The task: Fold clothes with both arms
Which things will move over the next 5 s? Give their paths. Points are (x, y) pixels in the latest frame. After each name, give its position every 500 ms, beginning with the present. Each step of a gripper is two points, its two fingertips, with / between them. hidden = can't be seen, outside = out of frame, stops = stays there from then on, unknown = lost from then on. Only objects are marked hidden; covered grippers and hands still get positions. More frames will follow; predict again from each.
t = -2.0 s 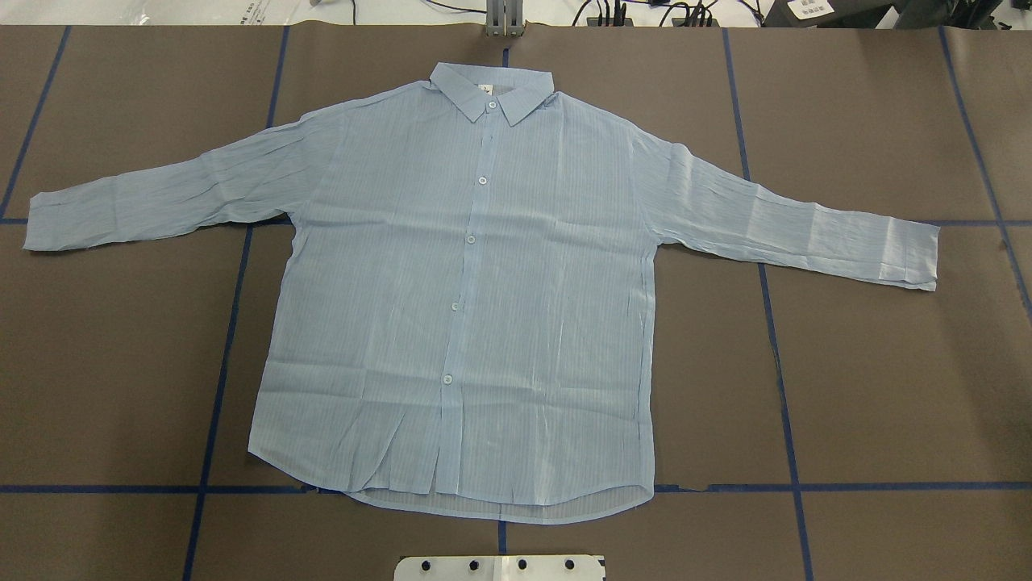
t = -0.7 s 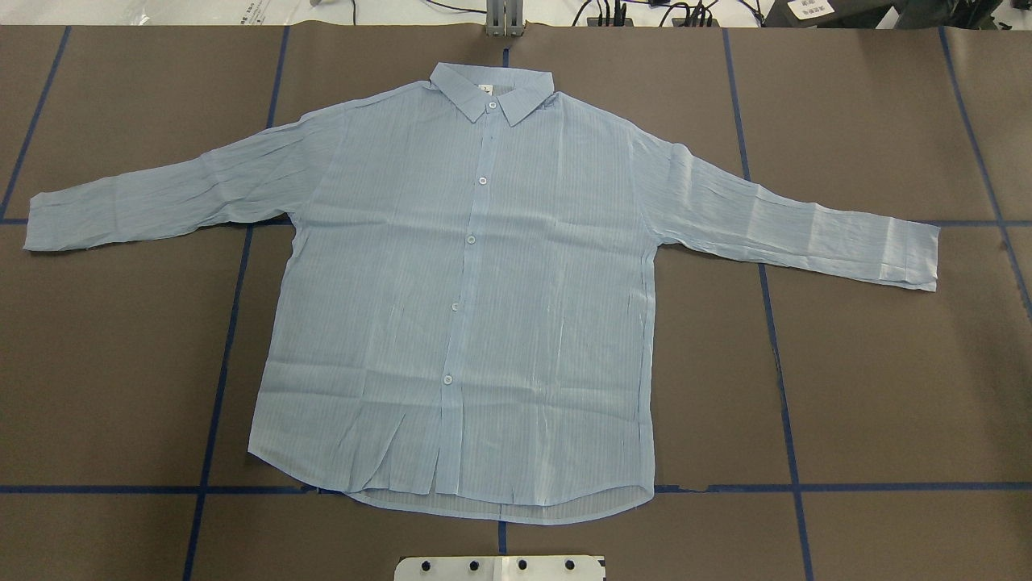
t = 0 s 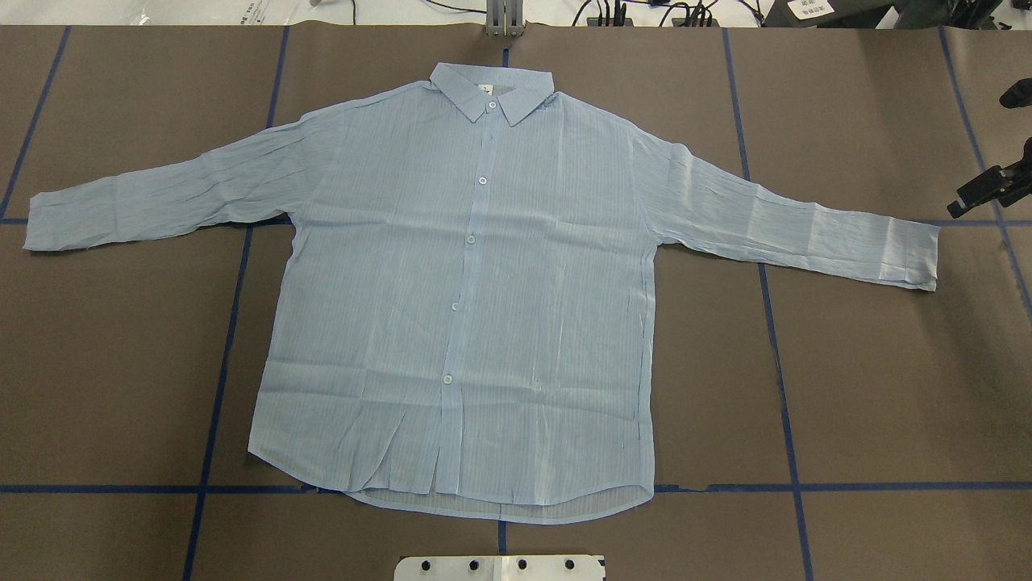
light blue button-up shirt: (469, 289) (469, 289) (469, 289) (469, 289) (469, 289) (467, 289) (463, 289) (459, 289) (448, 289) (437, 290) (432, 291)
robot's right gripper: (952, 213)/(998, 202) (931, 226)/(971, 215) (926, 233)/(963, 222) (923, 233)/(956, 222) (933, 230)/(938, 228) (924, 225)/(924, 225) (905, 210)/(905, 210) (794, 201)/(794, 201) (621, 184)/(621, 184) (461, 143)/(461, 143) (370, 141)/(370, 141)

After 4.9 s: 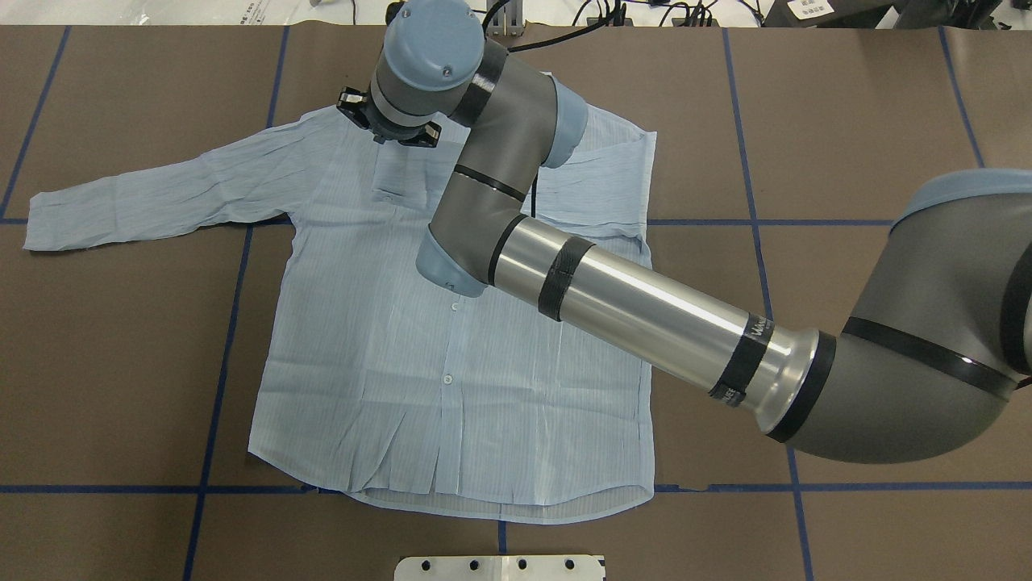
robot's left gripper: outside outside outside outside outside/(24, 164) (6, 175)/(56, 178) (25, 194)/(70, 199) (27, 206)/(65, 209) (38, 208)/(63, 211) (62, 196)/(62, 196) (122, 153)/(122, 153)
robot's right gripper: (383, 137)/(383, 137) (353, 152)/(353, 152) (334, 148)/(357, 156) (321, 143)/(385, 167) (398, 187)/(460, 210) (475, 212)/(536, 235) (500, 216)/(560, 239) (503, 217)/(562, 240) (503, 217)/(563, 239) (504, 216)/(564, 239) (560, 224)/(619, 247)

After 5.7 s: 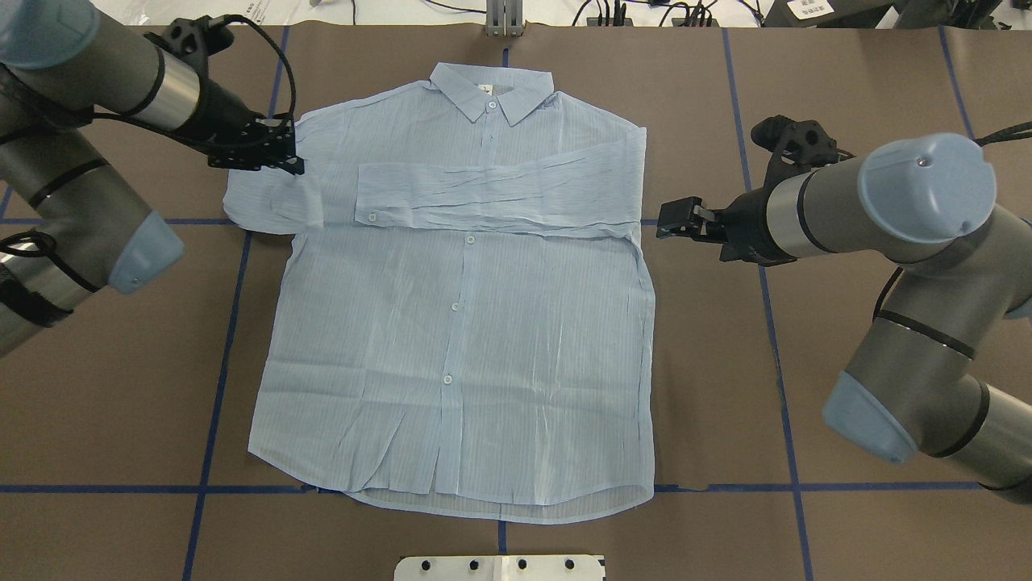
robot's left gripper: (307, 170)/(307, 170) (425, 165)/(425, 165) (500, 140)/(500, 140) (535, 148)/(544, 145) (486, 174)/(539, 153) (383, 220)/(440, 199) (349, 220)/(405, 197) (333, 225)/(388, 203) stops
robot's right gripper: (662, 231)/(720, 252) (715, 231)/(774, 252) (743, 238)/(803, 256) (742, 243)/(802, 260) (679, 294)/(738, 312) (623, 381)/(678, 411) (606, 414)/(662, 451) (606, 428)/(660, 467) (613, 446)/(665, 482) (618, 463)/(663, 494) (630, 474)/(659, 493)

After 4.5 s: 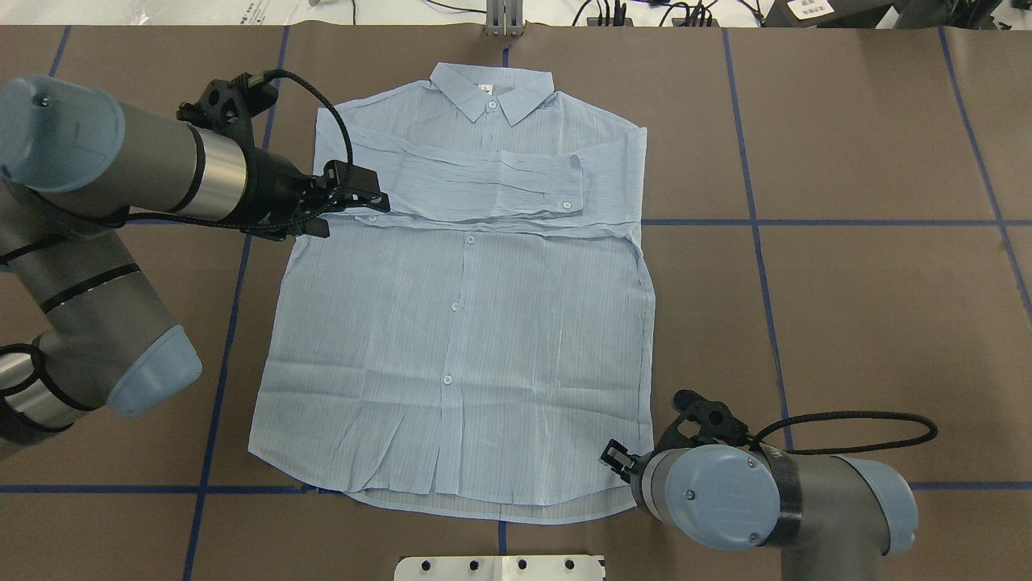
light blue button-up shirt: (466, 302) (466, 302) (466, 302) (469, 302) (478, 303) (482, 303) (482, 303) (482, 303) (482, 303) (494, 325) (501, 337)
robot's left gripper: (331, 229)/(386, 207) (331, 229)/(386, 207) (305, 247)/(359, 224) (265, 350)/(321, 328) (263, 443)/(323, 419) (258, 469)/(317, 446) (259, 469)/(308, 450) (271, 464)/(295, 454) (282, 456)/(283, 456) (290, 479)/(290, 479) (294, 507)/(294, 507)
robot's right gripper: (617, 462)/(664, 493) (630, 474)/(659, 493) (644, 483)/(644, 483) (663, 479)/(663, 479) (681, 481)/(681, 481) (686, 482)/(686, 482) (686, 482)/(687, 482) (686, 483)/(686, 483) (685, 483)/(686, 483) (711, 500)/(712, 500) (726, 499)/(727, 499)

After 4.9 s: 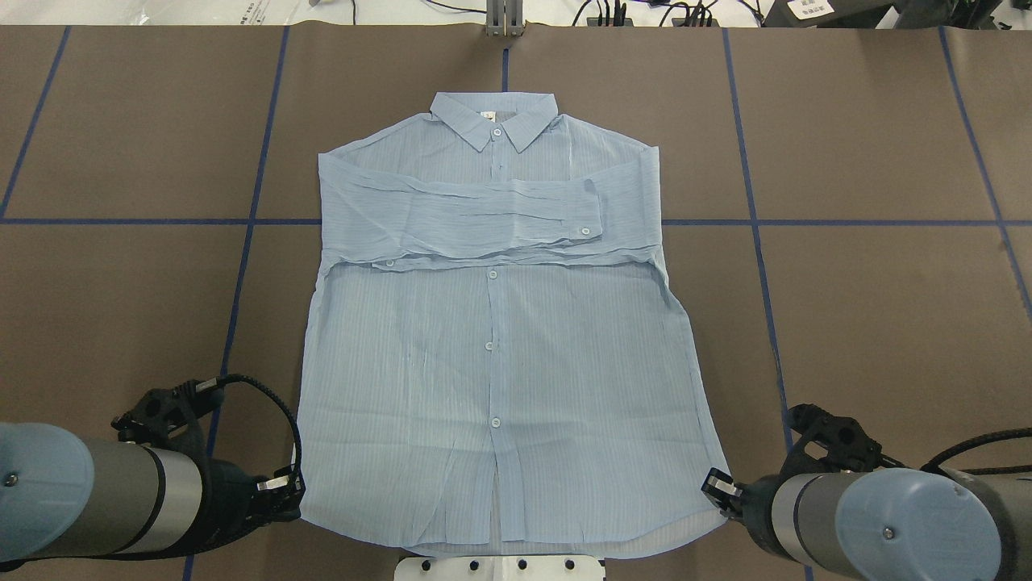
light blue button-up shirt: (501, 337) (500, 327) (498, 273) (493, 246) (490, 225) (489, 216) stops
robot's left gripper: (294, 506)/(294, 506) (307, 443)/(308, 443) (268, 317)/(269, 317) (263, 231)/(263, 231) (290, 174)/(291, 174) (304, 147)/(305, 146) (314, 138)/(314, 138) (314, 133)/(315, 133) (318, 133)/(323, 130) (316, 129)/(327, 123) (310, 128)/(327, 120)
robot's right gripper: (727, 508)/(727, 508) (713, 438)/(714, 438) (728, 336)/(729, 337) (701, 251)/(701, 252) (686, 202)/(686, 202) (665, 142)/(666, 143) (649, 126)/(649, 126) (655, 130)/(655, 130) (659, 134)/(659, 134) (648, 123)/(665, 137) (660, 162)/(702, 198)

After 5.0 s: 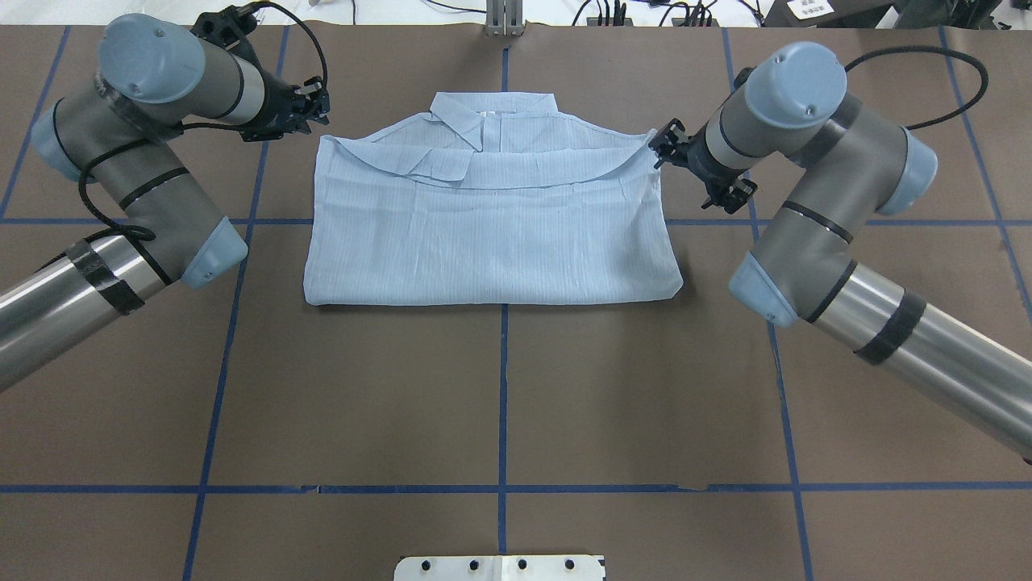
light blue button-up shirt: (492, 210) (492, 210) (492, 210) (492, 210) (492, 210) (511, 227) (543, 262) (569, 319) (588, 365) (596, 381) (604, 398)
robot's left gripper: (310, 129)/(326, 120) (299, 133)/(316, 125) (298, 134)/(314, 126) (297, 134)/(313, 126) (294, 136)/(310, 128) (291, 138)/(308, 130) (290, 138)/(306, 130) (279, 157)/(296, 149) (269, 191)/(288, 182) (297, 270)/(325, 253) (338, 341)/(369, 319)
robot's right gripper: (659, 166)/(702, 201) (656, 237)/(700, 275) (654, 260)/(698, 297) (659, 273)/(689, 298) (669, 285)/(669, 286) (691, 309)/(692, 309) (727, 371)/(727, 372) (715, 457)/(715, 457) outside outside (701, 374)/(759, 418)

